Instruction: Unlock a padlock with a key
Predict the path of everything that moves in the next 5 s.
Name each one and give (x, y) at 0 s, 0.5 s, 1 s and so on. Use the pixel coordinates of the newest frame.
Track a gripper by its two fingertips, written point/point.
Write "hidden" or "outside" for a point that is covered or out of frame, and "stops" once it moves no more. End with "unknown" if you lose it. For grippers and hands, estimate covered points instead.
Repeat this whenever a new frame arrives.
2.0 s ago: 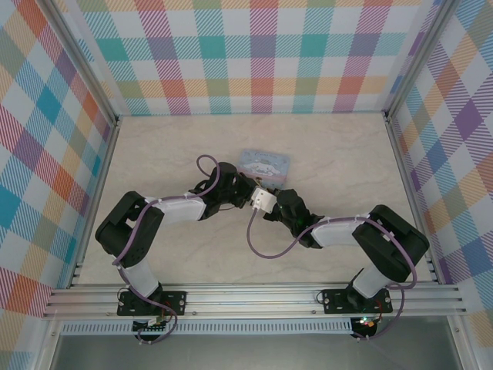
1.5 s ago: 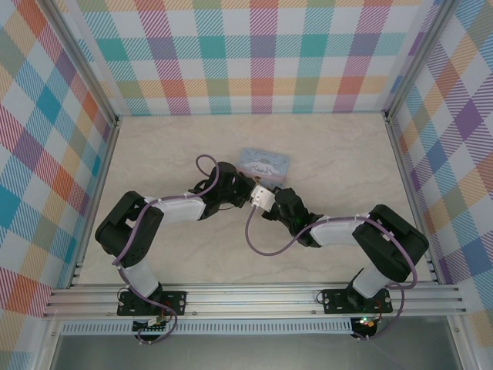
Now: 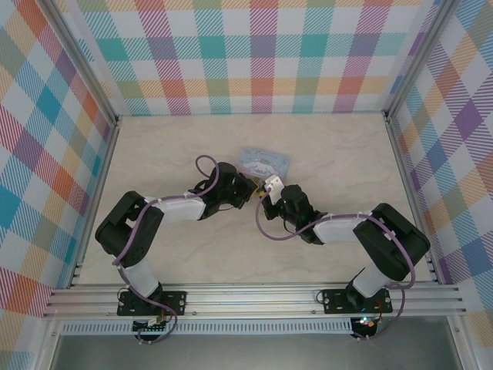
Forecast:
light blue tin box: (263, 170) (262, 170) (261, 172) (261, 172) (261, 172) (261, 172) (262, 172) (260, 173) (254, 177) (248, 179) (246, 178)
robot's left gripper: (259, 186)/(259, 186) (258, 187)/(259, 187) (255, 189)/(260, 183) (242, 187)/(251, 176) (210, 162)/(230, 150) (235, 145)/(255, 143) (242, 153)/(256, 154) (242, 154)/(254, 155) (230, 164)/(243, 165) (221, 180)/(234, 179) (222, 180)/(234, 179)
robot's right gripper: (262, 192)/(262, 191) (261, 193)/(262, 192) (263, 196)/(264, 196) (265, 197)/(265, 197) (266, 197)/(267, 197) (267, 197)/(267, 197) (267, 198)/(267, 198) (269, 199)/(269, 198) (271, 199)/(271, 199) (274, 198)/(274, 198) (270, 194)/(271, 193)

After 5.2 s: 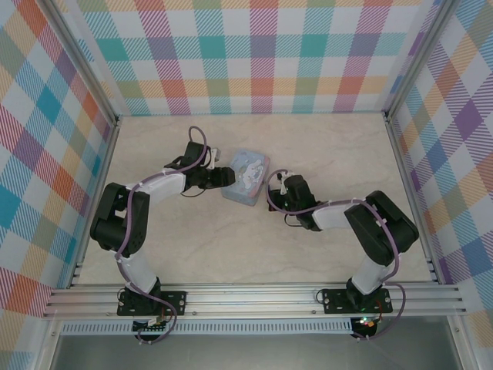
light blue tin box: (246, 177) (244, 176) (244, 175) (242, 174) (234, 168) (232, 163) stops
robot's left gripper: (222, 180)/(235, 179) (222, 179)/(235, 178) (222, 179)/(235, 178) (216, 178)/(230, 176) (206, 167)/(221, 165) (196, 155)/(217, 154) (185, 161)/(207, 160) (174, 163)/(200, 161) (159, 176)/(185, 168) (150, 184)/(178, 181) (164, 184)/(190, 189)
robot's right gripper: (270, 192)/(270, 192) (269, 187)/(270, 187) (270, 181)/(270, 181) (280, 187)/(280, 187) (288, 202)/(288, 202) (283, 212)/(283, 212) (272, 209)/(275, 208) (272, 200)/(284, 198) (303, 175)/(325, 180) (334, 173)/(360, 180) (323, 184)/(349, 183)

